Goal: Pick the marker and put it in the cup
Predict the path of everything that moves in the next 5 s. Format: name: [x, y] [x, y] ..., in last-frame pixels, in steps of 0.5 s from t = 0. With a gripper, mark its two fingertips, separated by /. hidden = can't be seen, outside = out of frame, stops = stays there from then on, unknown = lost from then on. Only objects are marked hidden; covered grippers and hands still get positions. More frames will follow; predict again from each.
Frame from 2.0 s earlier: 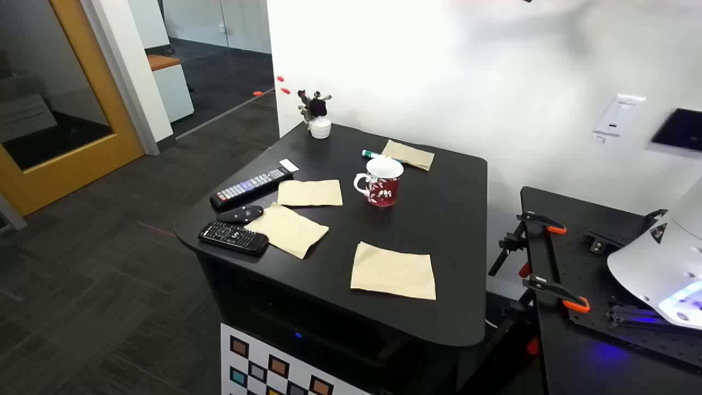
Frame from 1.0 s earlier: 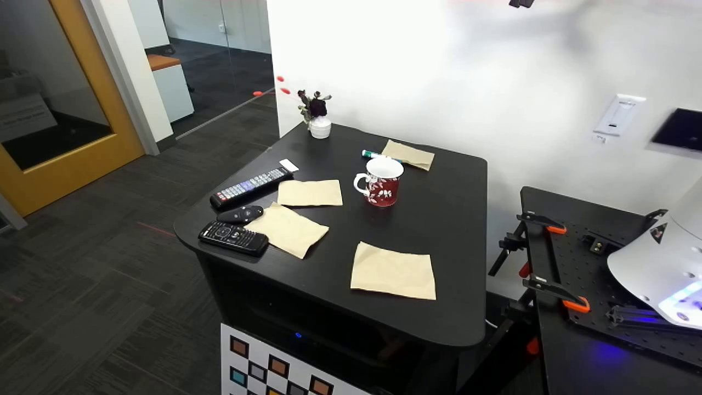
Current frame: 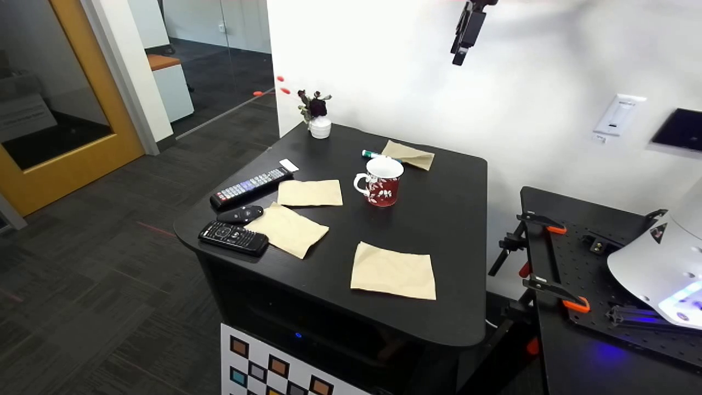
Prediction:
gripper: [454, 53]/[456, 64] [436, 78]/[435, 88] [420, 91]/[417, 101] [408, 105]/[404, 115] [407, 109]/[403, 119] [403, 115]/[396, 125] [396, 127]/[389, 139] [387, 134]/[380, 146] [382, 139]/[375, 152] [379, 143]/[372, 156] [378, 148]/[371, 161]

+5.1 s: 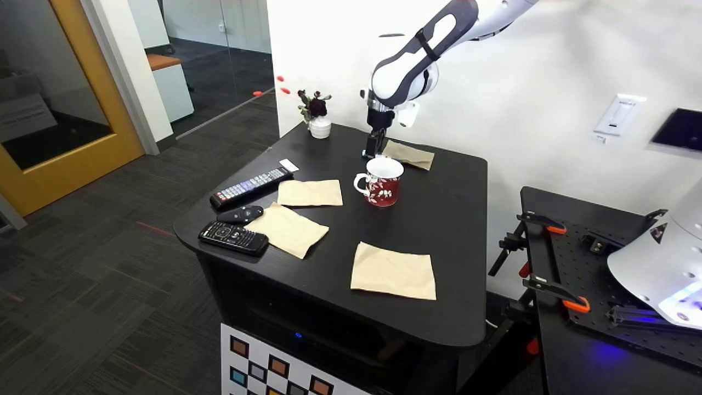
green and blue marker: [381, 158] [380, 159] [375, 150] [368, 136] [364, 123] [361, 111] [357, 113] [353, 120] [349, 126] [347, 128] [350, 110]
gripper: [378, 150]/[372, 163] [377, 157]/[374, 164] [375, 158]/[374, 160] [365, 137]/[363, 140] [353, 119]/[351, 121] [351, 106]/[349, 109] [347, 114]/[345, 117] [347, 117]/[345, 121] [342, 124]/[337, 127] [343, 124]/[337, 127] [349, 100]/[342, 102]

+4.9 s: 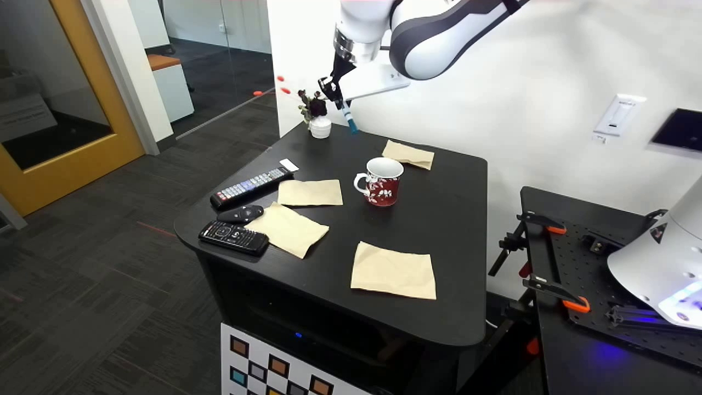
green and blue marker: [347, 113] [359, 103] [365, 99] [365, 102] hidden hidden hidden hidden hidden hidden hidden
gripper: [345, 104]/[338, 106] [360, 93]/[353, 93] [368, 89]/[360, 90] [376, 88]/[368, 88] [398, 93]/[390, 93] [404, 107]/[395, 107] [404, 108]/[396, 107] [399, 112]/[391, 111] [391, 118]/[383, 117] [388, 125]/[381, 125] [388, 134]/[381, 133]

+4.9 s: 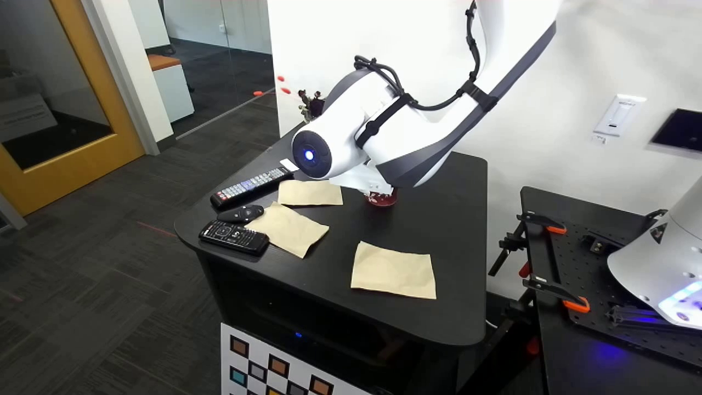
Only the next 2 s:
gripper: [387, 132]/[380, 131] [390, 139]/[383, 139] [395, 147]/[383, 147] [402, 148]/[372, 148] [402, 147]/[369, 148]

